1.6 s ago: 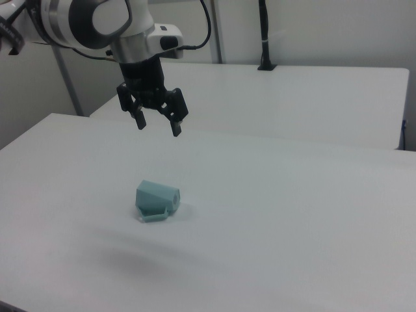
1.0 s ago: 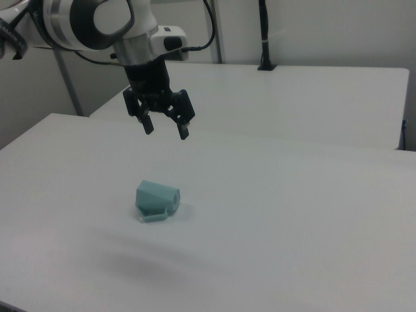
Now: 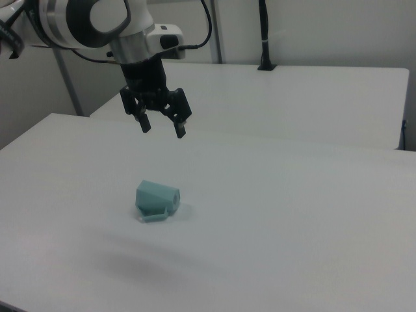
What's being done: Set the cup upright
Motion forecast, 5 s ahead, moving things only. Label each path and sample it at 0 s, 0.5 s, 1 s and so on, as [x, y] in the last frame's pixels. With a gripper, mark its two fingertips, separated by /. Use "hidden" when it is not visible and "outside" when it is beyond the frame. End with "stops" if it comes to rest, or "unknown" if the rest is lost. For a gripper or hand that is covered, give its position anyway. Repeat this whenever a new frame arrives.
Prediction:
teal hexagonal cup: [157, 200] [157, 200] [157, 200] [157, 200] [157, 200] [157, 200] [157, 200] [157, 200] [155, 196] [150, 185] [146, 174]
gripper: [181, 135]/[149, 130] [143, 129]/[117, 128] [133, 160]/[111, 169] [140, 166]/[123, 178] [140, 171]/[127, 183] [146, 181]/[134, 193] [153, 181]/[142, 195] [155, 187]/[149, 195] [155, 185]/[153, 188] [155, 185]/[153, 187] [148, 165]/[147, 166]

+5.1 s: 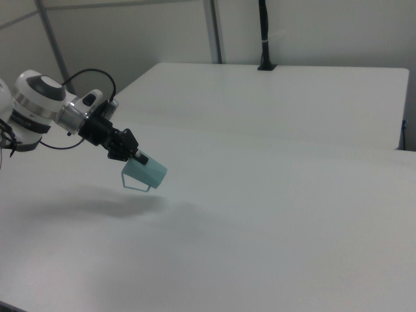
teal hexagonal cup: [144, 171] [140, 168] [137, 166] [144, 176] [152, 186] [160, 197] stops
gripper: [145, 162]/[145, 162] [150, 176]/[149, 176] [148, 162]/[146, 162] [159, 171]/[158, 171] [170, 189]/[169, 188] [171, 198]/[170, 197] [172, 200]/[170, 200] [178, 204]/[164, 195] [181, 197]/[159, 185] [183, 158]/[160, 146] [178, 135]/[148, 127]

